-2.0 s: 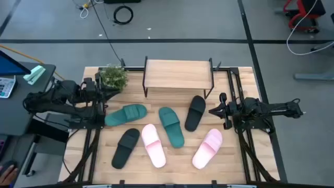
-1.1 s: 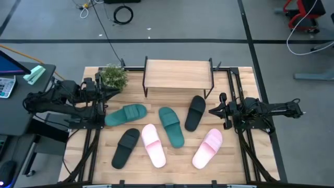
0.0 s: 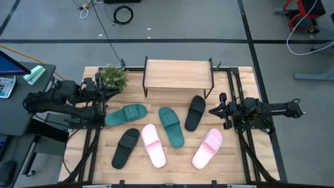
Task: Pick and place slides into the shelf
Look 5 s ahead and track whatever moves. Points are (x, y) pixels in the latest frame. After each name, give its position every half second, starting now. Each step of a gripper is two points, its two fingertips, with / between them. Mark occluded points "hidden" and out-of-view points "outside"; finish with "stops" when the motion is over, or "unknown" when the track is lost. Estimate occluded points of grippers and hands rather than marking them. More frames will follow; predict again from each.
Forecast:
robot's left gripper: (121, 90)/(121, 92) (126, 102)/(126, 104) (133, 109)/(132, 111) (132, 112)/(132, 114) (133, 109)/(133, 112) (136, 103)/(137, 109) (133, 100)/(134, 106) (124, 107)/(125, 112) (121, 113)/(120, 118) (127, 113)/(126, 118) (130, 111)/(128, 116)
robot's right gripper: (209, 112)/(208, 111) (209, 112)/(208, 111) (208, 110)/(208, 109) (208, 110)/(208, 109) (209, 109)/(209, 108) (209, 109)/(209, 108) (209, 108)/(209, 103) stops

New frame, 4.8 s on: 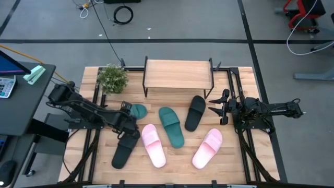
teal slide: (126, 115) (129, 112) (130, 113) (130, 113) (130, 113) (131, 113) (133, 114) (139, 104) (150, 81) (156, 66) (156, 66)
robot's left gripper: (127, 113)/(125, 118) (132, 109)/(131, 112) (132, 108)/(131, 111) (131, 109)/(131, 115) (135, 108)/(134, 113) (135, 104)/(135, 108) (135, 109)/(135, 109) (138, 103)/(138, 103) (147, 72)/(147, 73) (153, 57)/(154, 57) (153, 57)/(154, 57)

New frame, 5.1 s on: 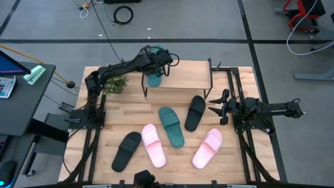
robot's left gripper: (153, 57)/(154, 58) (154, 58)/(155, 59) (155, 58)/(156, 61) (156, 59)/(158, 63) (162, 62)/(163, 65) (174, 65)/(174, 65) (175, 66)/(175, 66) (171, 67)/(171, 68) (167, 64)/(168, 64) (165, 64)/(165, 64) (162, 65)/(162, 65)

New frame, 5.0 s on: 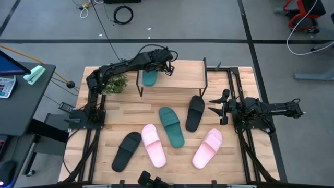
teal slide: (171, 127) (171, 127) (171, 127) (171, 127) (171, 127) (171, 127) (171, 125) (169, 123) (171, 123) (169, 108) (174, 90)
robot's left gripper: (162, 65)/(162, 65) (162, 65)/(164, 65) (166, 65)/(167, 66) (172, 107)/(172, 109) (171, 127)/(172, 131) (171, 121)/(172, 128) (170, 116)/(172, 120) (170, 117)/(170, 117) (170, 118)/(170, 118) (170, 102)/(170, 102) (166, 73)/(166, 73)

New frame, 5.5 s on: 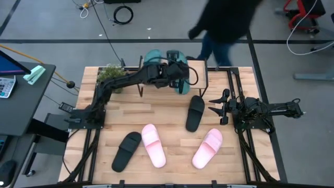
teal slide: (180, 73) (174, 71) (173, 70) (175, 71) (171, 72) stops
robot's left gripper: (179, 64)/(179, 64) (175, 63)/(175, 64) (172, 65)/(172, 65) (174, 61)/(174, 65) (174, 60)/(174, 63) (172, 59)/(172, 60) (181, 71)/(181, 71) (178, 86)/(178, 86) (174, 97)/(174, 97) (167, 94)/(167, 94) (168, 93)/(168, 93)

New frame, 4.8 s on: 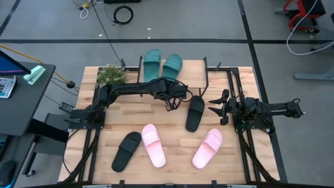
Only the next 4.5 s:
robot's left gripper: (168, 94)/(168, 94) (168, 89)/(168, 89) (172, 93)/(172, 93) (172, 86)/(172, 87) (150, 68)/(150, 69) (142, 64)/(142, 65) stops
robot's right gripper: (208, 107)/(208, 102) (208, 107)/(208, 102) (210, 105)/(210, 99) (213, 96)/(213, 95) (209, 76)/(209, 76) (193, 61)/(193, 61) (188, 62)/(188, 62) (185, 62)/(185, 62) (179, 63)/(179, 63) (175, 61)/(175, 61)

